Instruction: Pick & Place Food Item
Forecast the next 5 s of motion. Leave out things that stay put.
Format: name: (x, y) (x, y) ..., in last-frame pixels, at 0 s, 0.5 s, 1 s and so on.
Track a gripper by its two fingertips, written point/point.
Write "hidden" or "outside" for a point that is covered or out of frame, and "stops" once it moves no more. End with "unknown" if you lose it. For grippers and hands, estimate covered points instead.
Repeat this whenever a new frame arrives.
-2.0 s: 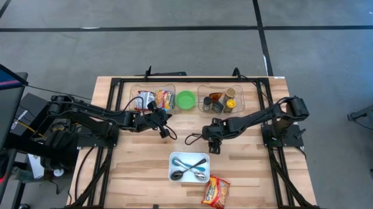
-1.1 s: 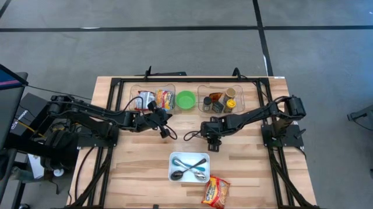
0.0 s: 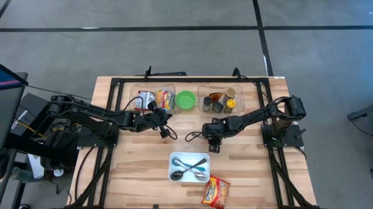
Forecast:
dark metal spoon: (210, 138) (210, 138) (210, 138) (210, 137) (209, 136) (209, 135) (208, 134) (201, 151) (192, 161) (191, 164) (192, 165)
robot's right gripper: (209, 142)/(209, 136) (207, 142)/(208, 136) (207, 141)/(208, 135) (208, 140)/(208, 137) (208, 138)/(208, 138) (208, 135)/(208, 135) (207, 134)/(207, 134) (198, 151)/(198, 151) (189, 160)/(189, 160) (189, 165)/(189, 164) (191, 166)/(191, 166)

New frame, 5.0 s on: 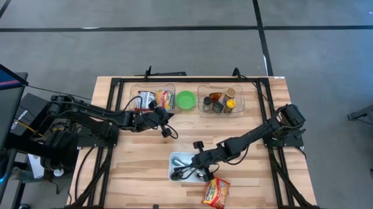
robot's right gripper: (191, 166)/(191, 166) (191, 166)/(191, 166) (191, 169)/(191, 169) (191, 168)/(191, 168) (191, 169)/(190, 166) (190, 168)/(190, 165) (194, 170)/(193, 167) (211, 169)/(211, 165) (233, 167)/(234, 164) (237, 171)/(238, 168) (230, 180)/(230, 176)

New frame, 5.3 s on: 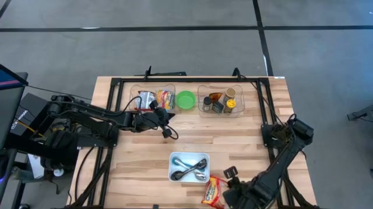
robot's right gripper: (229, 189)/(227, 186) (229, 197)/(227, 194) (234, 187)/(232, 184) (232, 178)/(232, 175) (228, 185)/(228, 183) (228, 183)/(228, 181) (227, 183)/(227, 181) (222, 183)/(222, 181) (222, 182)/(222, 180) (228, 180)/(228, 178) (228, 184)/(230, 179)

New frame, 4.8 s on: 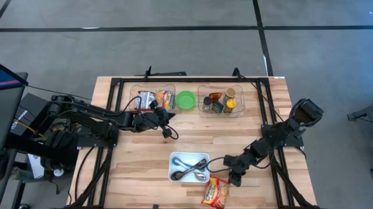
orange ramen packet: (216, 192) (216, 192) (216, 192) (217, 193) (218, 193) (217, 196) (213, 199) (214, 194) (219, 181) (223, 170) (222, 165)
robot's right gripper: (229, 183)/(230, 179) (226, 186)/(227, 181) (228, 186)/(228, 183) (228, 186)/(228, 185) (228, 185)/(228, 185) (224, 186)/(224, 186) (221, 192)/(221, 192) (224, 189)/(224, 189) (229, 173)/(229, 173) (234, 163)/(234, 163) (233, 158)/(233, 158)

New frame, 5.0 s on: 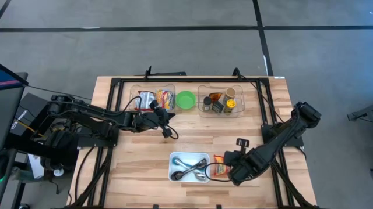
orange ramen packet: (222, 165) (217, 156) (213, 146) (209, 136) (200, 132) (196, 130) (195, 131) (193, 133) (191, 134) stops
robot's left gripper: (175, 114)/(175, 114) (175, 114)/(175, 114) (175, 114)/(175, 114) (175, 114)/(175, 114) (175, 113)/(176, 114) (180, 118)/(180, 119) (182, 125)/(182, 125) (182, 129)/(182, 129) (181, 129)/(181, 131) (181, 125)/(182, 134) (185, 126)/(185, 135)
robot's right gripper: (233, 158)/(233, 158) (225, 149)/(225, 149) (220, 140)/(220, 140) (218, 132)/(218, 132) (207, 125)/(207, 125) (203, 122)/(203, 122) (201, 122)/(201, 122) (199, 127)/(199, 127) (197, 126)/(197, 126) stops

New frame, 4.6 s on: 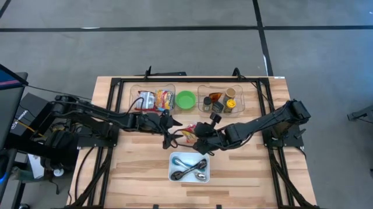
orange ramen packet: (190, 134) (190, 134) (190, 134) (190, 134) (190, 134) (188, 135) (188, 132) (184, 117) (176, 101) (168, 93) (166, 91)
robot's left gripper: (182, 125)/(183, 135) (185, 126)/(185, 135) (185, 128)/(185, 133) (185, 130)/(185, 131) (185, 130)/(185, 130) (185, 130)/(185, 130) (185, 130)/(185, 130) (183, 117)/(183, 117) (174, 97)/(174, 97) (167, 87)/(167, 87) (166, 85)/(166, 85)
robot's right gripper: (197, 126)/(197, 126) (196, 126)/(196, 126) (196, 126)/(196, 126) (196, 126)/(196, 126) (196, 126)/(196, 126) (196, 128)/(197, 125) (207, 129)/(208, 125) (216, 123)/(218, 121) (216, 122)/(216, 122) stops

